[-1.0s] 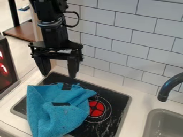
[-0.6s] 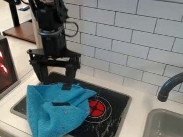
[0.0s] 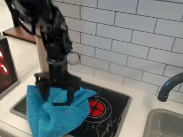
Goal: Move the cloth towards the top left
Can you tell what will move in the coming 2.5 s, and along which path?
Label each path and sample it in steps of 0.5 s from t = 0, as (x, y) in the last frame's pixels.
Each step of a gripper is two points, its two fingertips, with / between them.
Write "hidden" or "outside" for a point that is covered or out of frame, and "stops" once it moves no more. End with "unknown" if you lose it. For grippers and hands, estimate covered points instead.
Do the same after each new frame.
blue cloth: (57, 108) (58, 108) (63, 99) (64, 90) (63, 89) (62, 89)
black robot gripper: (46, 100)/(70, 103) (47, 113)/(70, 116) (54, 103)/(75, 105) (55, 94)/(75, 94) (53, 82)/(75, 79) (52, 68)/(74, 64)

